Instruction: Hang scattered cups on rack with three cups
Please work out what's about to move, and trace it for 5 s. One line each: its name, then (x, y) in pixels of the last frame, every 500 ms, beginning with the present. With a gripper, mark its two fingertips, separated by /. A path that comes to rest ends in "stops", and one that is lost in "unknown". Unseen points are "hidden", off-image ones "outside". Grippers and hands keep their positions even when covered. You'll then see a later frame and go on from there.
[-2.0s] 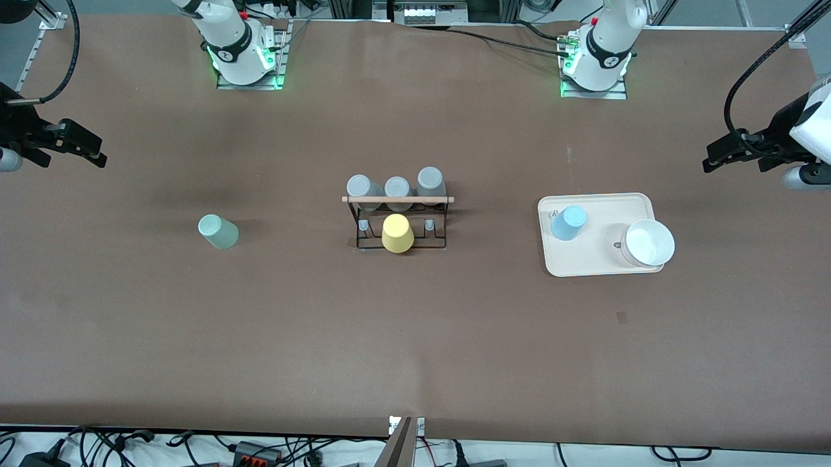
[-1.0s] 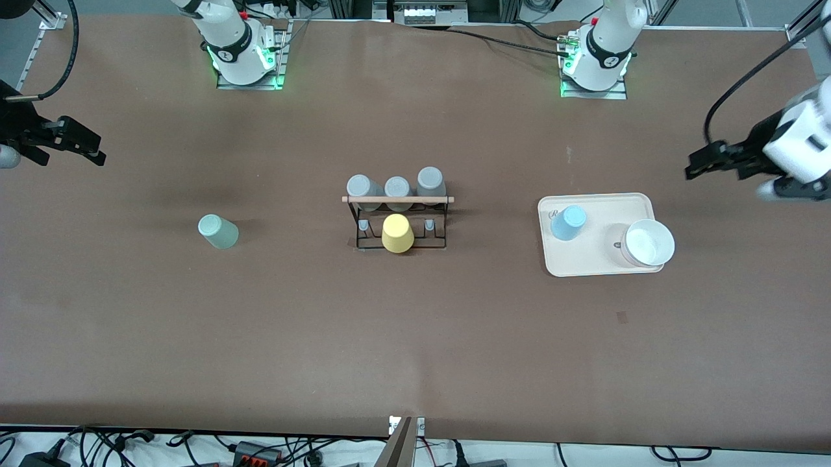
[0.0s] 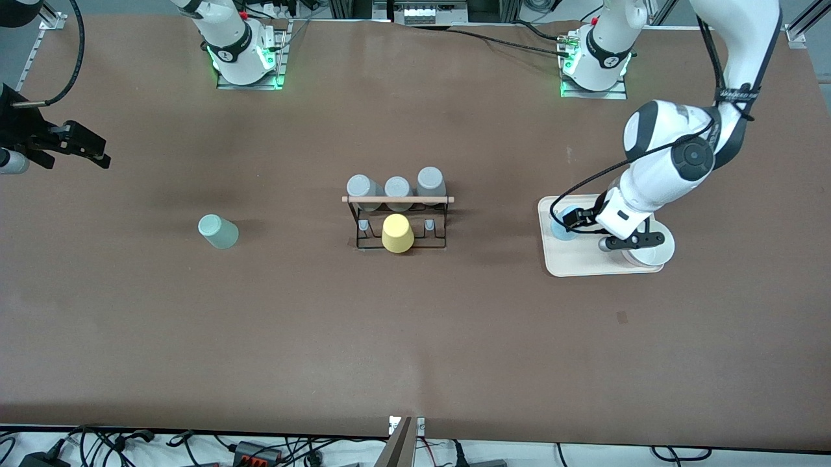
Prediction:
light blue cup: (569, 223) (569, 223) (569, 223) (553, 228) (536, 234) (486, 231) (444, 226) (432, 227) hidden hidden hidden
robot's left gripper: (568, 229)/(603, 225) (562, 223)/(595, 221) (559, 219)/(586, 217) (562, 224)/(585, 222) (558, 230)/(584, 224) (478, 224)/(503, 213) (432, 217)/(455, 205) (419, 221)/(441, 208) (420, 226)/(442, 213) stops
robot's right gripper: (54, 164)/(105, 164) (54, 164)/(106, 164) (55, 165)/(106, 164) (55, 165)/(106, 165) (56, 166)/(107, 166) (61, 170)/(111, 170) (60, 170)/(110, 170) (60, 170)/(110, 170) (65, 170)/(115, 170) (72, 173)/(122, 171) (79, 176)/(128, 174)

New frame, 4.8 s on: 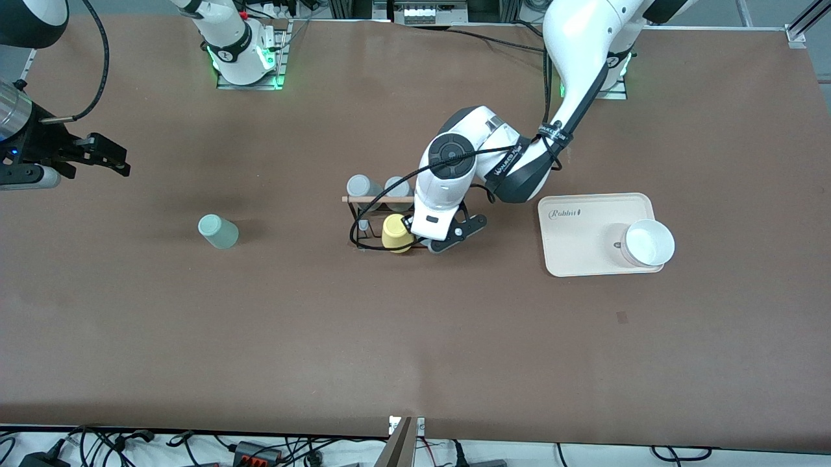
mint green cup: (218, 231) (218, 231) (218, 231) (218, 231) (218, 231) (218, 231) (218, 231) (218, 231) (219, 233) (238, 233) (280, 232)
robot's left gripper: (417, 228)/(439, 216) (416, 228)/(441, 215) (438, 227)/(464, 212) (525, 245)/(556, 229) (591, 228)/(627, 217) (661, 194)/(707, 190) (701, 164)/(754, 163) (723, 139)/(778, 139) (727, 138)/(782, 138) (737, 133)/(793, 132) (737, 128)/(793, 127)
robot's right gripper: (76, 174)/(125, 172) (87, 182)/(135, 180) (110, 197)/(154, 194) (124, 211)/(167, 209) (158, 234)/(196, 234) (183, 234)/(218, 236) (193, 226)/(227, 229) (198, 229)/(231, 231) (203, 229)/(230, 232) (202, 231)/(227, 231) (252, 227)/(282, 227)

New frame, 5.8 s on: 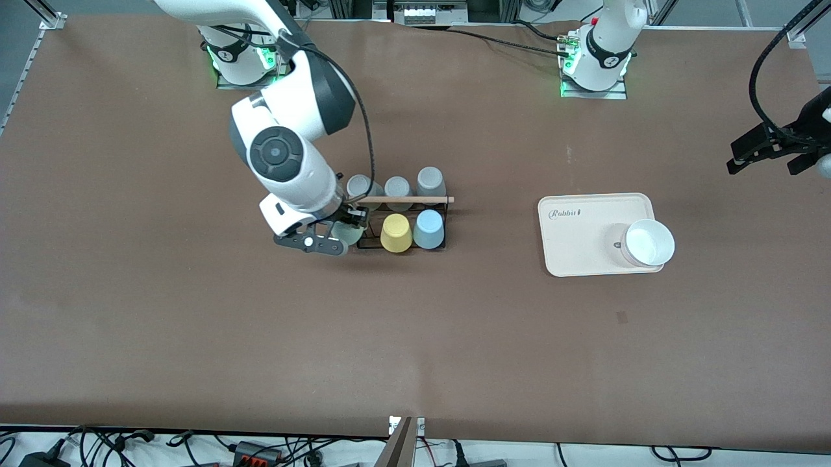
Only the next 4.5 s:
mint green cup: (345, 230) (354, 231) (362, 232) stops
robot's right gripper: (327, 219)/(355, 224) (341, 222)/(368, 227) (347, 222)/(374, 227) (343, 224)/(374, 231) (301, 225)/(340, 238) (191, 236)/(237, 245) (74, 223)/(125, 228) (32, 213)/(85, 215) (53, 191)/(104, 192) (60, 163)/(111, 164)

